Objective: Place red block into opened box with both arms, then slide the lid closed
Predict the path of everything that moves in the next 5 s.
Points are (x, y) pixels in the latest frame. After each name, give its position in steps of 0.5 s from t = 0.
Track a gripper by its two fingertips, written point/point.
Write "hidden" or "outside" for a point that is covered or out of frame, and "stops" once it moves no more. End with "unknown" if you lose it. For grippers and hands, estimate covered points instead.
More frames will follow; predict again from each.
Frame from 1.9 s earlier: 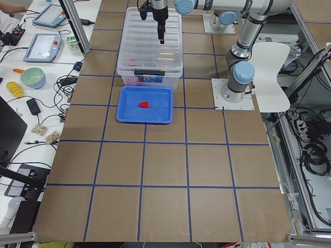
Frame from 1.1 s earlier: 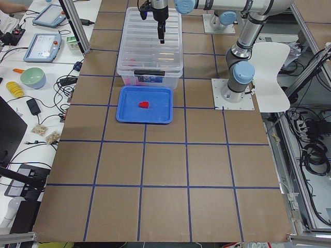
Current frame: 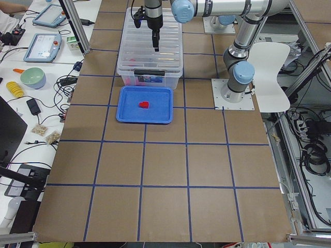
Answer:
red block: (144, 105) (144, 105) (144, 105) (144, 105) (144, 105) (144, 105) (143, 105) (139, 95) (135, 71) (138, 64) (144, 65)
clear ribbed box lid: (151, 39) (151, 39) (151, 39) (152, 33) (152, 27) (153, 21) stops
robot's left gripper: (159, 49)/(160, 39) (150, 69)/(150, 57) (141, 90)/(143, 78) (140, 103)/(141, 91) (142, 109)/(143, 97) (144, 111)/(145, 100) (144, 109)/(144, 105) (136, 103)/(137, 98) (133, 80)/(134, 75) (140, 59)/(140, 54) (146, 61)/(146, 57)
robot's right gripper: (155, 3)/outside (154, 13)/(156, 6) (154, 12)/(155, 5) (154, 7)/(155, 0) (154, 2)/outside outside outside outside outside outside outside

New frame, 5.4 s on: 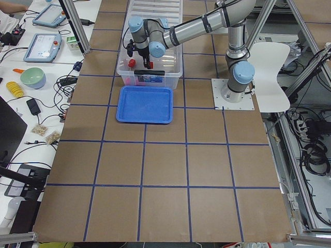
robot's left gripper: (149, 69)/(149, 65) (151, 75)/(151, 71) (150, 78)/(150, 74) (150, 79)/(150, 74) (145, 75)/(145, 64) (140, 58)/(140, 48) (144, 43)/(144, 32) (153, 41)/(153, 31) (160, 46)/(160, 36) (162, 47)/(163, 37) (164, 47)/(164, 36)

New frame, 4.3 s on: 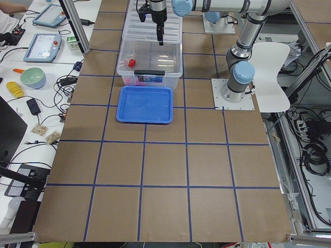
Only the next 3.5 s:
clear ribbed box lid: (153, 17) (153, 19) (152, 24) (152, 31) (151, 37) stops
robot's right gripper: outside outside outside (159, 5)/outside (158, 9)/(159, 2) (157, 8)/(158, 2) outside outside

